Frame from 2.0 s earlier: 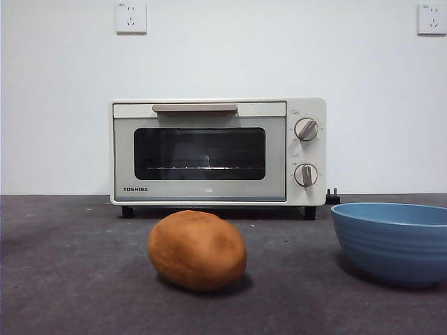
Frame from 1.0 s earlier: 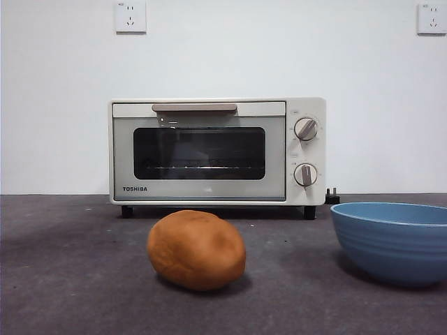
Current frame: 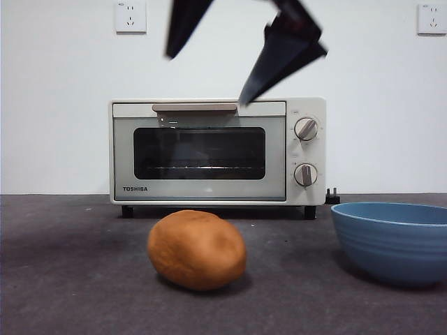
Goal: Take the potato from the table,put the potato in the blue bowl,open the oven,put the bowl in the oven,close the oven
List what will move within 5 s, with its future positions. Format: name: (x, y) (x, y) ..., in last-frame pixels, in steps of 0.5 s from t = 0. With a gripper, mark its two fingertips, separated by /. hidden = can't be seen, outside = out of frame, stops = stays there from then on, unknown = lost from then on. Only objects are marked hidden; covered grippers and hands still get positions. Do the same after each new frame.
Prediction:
orange-brown potato: (197, 250) (197, 250) (199, 250) (209, 228) (231, 123) (315, 56) (388, 123) (404, 186) (405, 228) (418, 230) (418, 230)
right gripper: (169, 58)/(242, 105) (151, 175)/(231, 189) (158, 254)/(238, 246) (176, 250)/(243, 231) (199, 140)/(265, 128) (283, 76)/(349, 61) (352, 144)/(422, 128) (364, 193)/(431, 191) (354, 186)/(432, 192) (356, 159)/(437, 166) outside

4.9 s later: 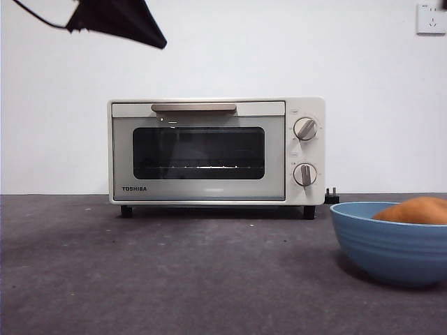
orange-brown potato: (418, 230) (418, 230) (418, 230) (418, 230) (418, 230) (418, 230) (418, 230) (418, 230) (418, 230) (414, 232) (405, 235)
oven door with glass window: (199, 151) (199, 151) (199, 151) (197, 151) (192, 158) (187, 191) (187, 206) stops
left gripper: (163, 48)/(166, 43) (173, 86)/(177, 83) (173, 104)/(177, 101) (171, 107)/(175, 105) (174, 132)/(179, 130) (145, 199)/(150, 197) (145, 200)/(150, 198) outside outside outside outside

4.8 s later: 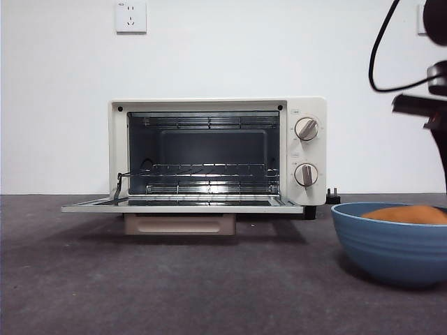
orange-brown potato: (409, 235) (398, 234) (382, 228) hidden hidden (223, 139) (237, 142) hidden hidden hidden hidden
blue bowl: (403, 244) (400, 243) (391, 236) (291, 161) (229, 133) (225, 146) (235, 150) (230, 153) (228, 153) stops
right gripper: outside outside outside (334, 168)/(338, 171) (261, 142)/(264, 145) (252, 156)/(255, 158) (261, 154)/(266, 158) (256, 151)/(265, 156) (255, 140)/(268, 145) (262, 97)/(274, 100) (261, 20)/(266, 21)

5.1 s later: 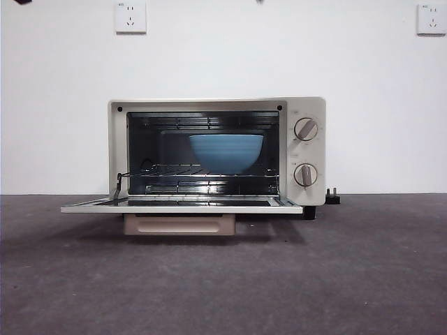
blue bowl: (226, 154) (226, 154) (226, 154) (226, 154) (226, 154) (227, 153) (228, 148) (228, 144) (228, 143) (228, 144) (228, 147)
oven door with glass window: (187, 206) (187, 206) (187, 206) (187, 206) (187, 206) (188, 205) (188, 192) (189, 181) (193, 163) (197, 154) (200, 151)
left gripper: (22, 4)/(29, 1) (26, 67)/(32, 63) (32, 159)/(39, 155) (47, 210)/(54, 206) (58, 231)/(63, 227) (70, 229)/(74, 225) (83, 213)/(86, 209) (92, 197)/(95, 193) (106, 160)/(109, 157) (114, 130)/(116, 127) (113, 105)/(115, 103)

